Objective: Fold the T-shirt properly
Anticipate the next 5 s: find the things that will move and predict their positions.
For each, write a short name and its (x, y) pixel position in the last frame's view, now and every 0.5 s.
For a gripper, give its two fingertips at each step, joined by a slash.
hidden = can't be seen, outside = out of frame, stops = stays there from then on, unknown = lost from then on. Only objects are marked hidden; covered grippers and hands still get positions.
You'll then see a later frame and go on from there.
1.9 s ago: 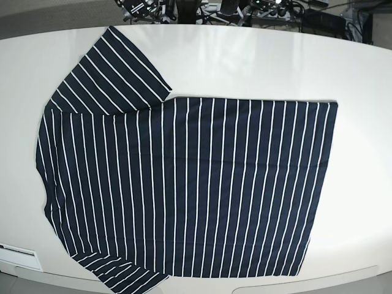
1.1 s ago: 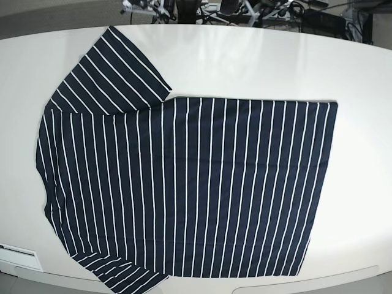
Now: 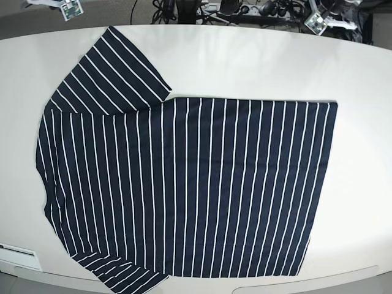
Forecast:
navy striped T-shirt: (178, 176) (178, 176) (178, 176) (178, 176) (178, 176) (177, 176) (177, 176) (170, 154) (167, 136) (166, 141) (167, 152)
robot's left gripper: (300, 25)/(300, 25) (320, 75)/(320, 74) (323, 91)/(322, 81) (312, 107)/(313, 89) (310, 101)/(310, 100) (310, 101)/(310, 100) (311, 100)/(311, 99) (308, 84)/(309, 83) (312, 38)/(313, 37) (307, 99)/(307, 98) (304, 144)/(304, 143)
robot's right gripper: (75, 10)/(74, 10) (121, 48)/(120, 49) (131, 62)/(130, 63) (131, 61)/(130, 62) (136, 41)/(119, 54) (130, 54)/(122, 60) (114, 65)/(111, 67) (82, 30)/(80, 32) outside (61, 67)/(58, 68) (71, 124)/(69, 126)

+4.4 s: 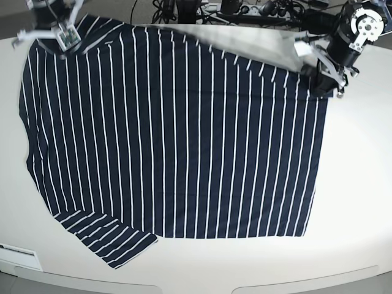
navy striped T-shirt: (165, 140) (167, 150) (168, 161) (168, 167) (168, 167) (169, 167) (168, 149) (165, 127) (164, 119) (167, 114) (167, 109)
robot's left gripper: (308, 91)/(308, 90) (303, 141)/(302, 140) (302, 146)/(302, 145) (326, 179)/(314, 169) (308, 161)/(307, 161) (284, 133)/(283, 133) (281, 102)/(281, 101) (278, 72)/(278, 71) (278, 59)/(277, 59) (286, 57)/(286, 57) (293, 72)/(291, 68)
robot's right gripper: (64, 54)/(62, 55) (69, 118)/(67, 119) (67, 149)/(65, 151) (57, 184)/(34, 189) (64, 143)/(63, 144) (63, 110)/(62, 111) (66, 85)/(65, 86) (60, 57)/(59, 58) (61, 50)/(60, 50) (57, 46)/(56, 47) (58, 66)/(55, 67)

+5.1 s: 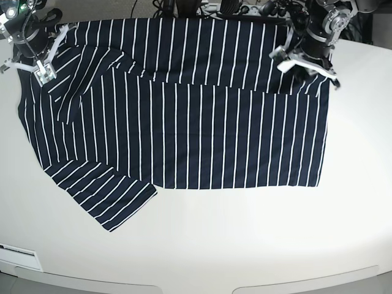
navy striped T-shirt: (167, 108) (167, 108) (167, 108) (167, 108) (167, 108) (167, 108) (167, 108) (168, 108) (170, 108) (176, 104) (177, 98)
robot's left gripper: (297, 81)/(295, 78) (373, 187)/(370, 187) (347, 175)/(336, 179) (302, 175)/(291, 178) (296, 172)/(295, 172) (296, 173)/(296, 173) (296, 173)/(296, 173) (296, 173)/(296, 173) (289, 188)/(288, 188) (312, 190)/(311, 190) (327, 180)/(327, 180)
robot's right gripper: (55, 72)/(53, 73) (53, 75)/(51, 76) (59, 73)/(48, 79) (59, 73)/(48, 79) (58, 102)/(46, 107) (41, 184)/(26, 183) (48, 179)/(40, 171) (57, 171)/(55, 170) (63, 189)/(62, 190) (60, 160)/(58, 162) (35, 154)/(33, 156)

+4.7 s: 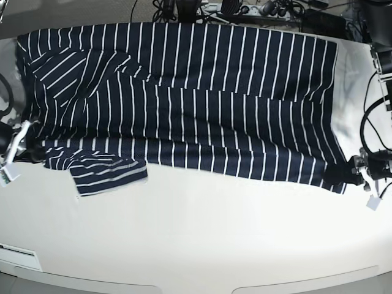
navy striped T-shirt: (178, 102) (176, 95) (174, 89) (173, 82) (175, 77) (175, 74) stops
robot's left gripper: (325, 182)/(325, 182) (323, 172)/(322, 172) (323, 149)/(322, 149) (322, 131)/(322, 131) (333, 120)/(333, 120) (327, 93)/(324, 90) (340, 109)/(327, 99) (340, 108)/(328, 98) (340, 108)/(328, 99) (340, 109)/(328, 99) (340, 112)/(327, 102)
robot's right gripper: (45, 161)/(43, 162) (38, 142)/(36, 143) (36, 137)/(34, 139) (35, 133)/(33, 134) (39, 129)/(38, 130) (41, 114)/(39, 115) (64, 145)/(49, 154) (75, 141)/(58, 144) (85, 139)/(72, 141) (106, 138)/(102, 140) (114, 133)/(113, 134)

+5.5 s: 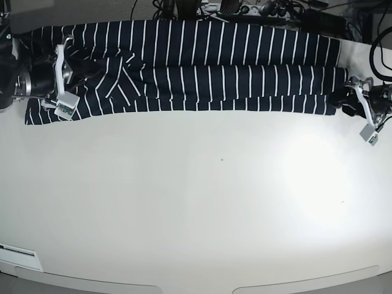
navy striped T-shirt: (177, 69) (176, 68) (175, 67) (174, 67) (173, 67) (166, 69) (162, 70) (161, 71) (161, 72) (159, 74) (126, 91)
robot's left gripper: (340, 112)/(327, 103) (340, 112)/(327, 103) (339, 113)/(326, 103) (338, 113)/(325, 103) (330, 111)/(317, 102) (330, 111)/(318, 102) (330, 111)/(318, 102) (330, 111)/(318, 102) (330, 113)/(318, 104) (345, 136)/(331, 129) (336, 121)/(325, 119)
robot's right gripper: (101, 69)/(101, 71) (80, 46)/(80, 48) (88, 48)/(87, 49) (82, 95)/(80, 96) (74, 98)/(73, 99) (54, 102)/(52, 104) (54, 103)/(33, 112) (19, 125)/(5, 126) (75, 109)/(75, 109) (97, 80)/(97, 80) (72, 93)/(71, 93)

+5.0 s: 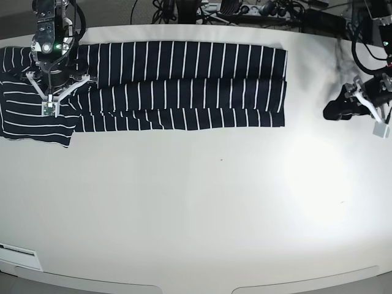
navy striped T-shirt: (126, 91) (129, 90) (132, 88) (132, 88) (167, 89) (180, 90) (187, 92) (178, 92) (158, 92) (148, 91) (146, 91)
robot's left gripper: (336, 121)/(325, 119) (314, 100)/(304, 101) (275, 93)/(265, 92) (261, 94)/(260, 93) (313, 101)/(311, 102) (339, 115)/(338, 115) (333, 112)/(332, 112) (302, 119)/(300, 118) (246, 111)/(245, 109) (204, 107)/(202, 105) (203, 122)/(189, 102)
robot's right gripper: (72, 93)/(71, 93) (89, 99)/(77, 101) (89, 99)/(77, 101) (90, 99)/(78, 101) (92, 119)/(79, 123) (96, 113)/(95, 114) (93, 99)/(92, 100) (95, 97)/(94, 97) (95, 97)/(94, 97) (97, 96)/(96, 96) (98, 95)/(97, 95)

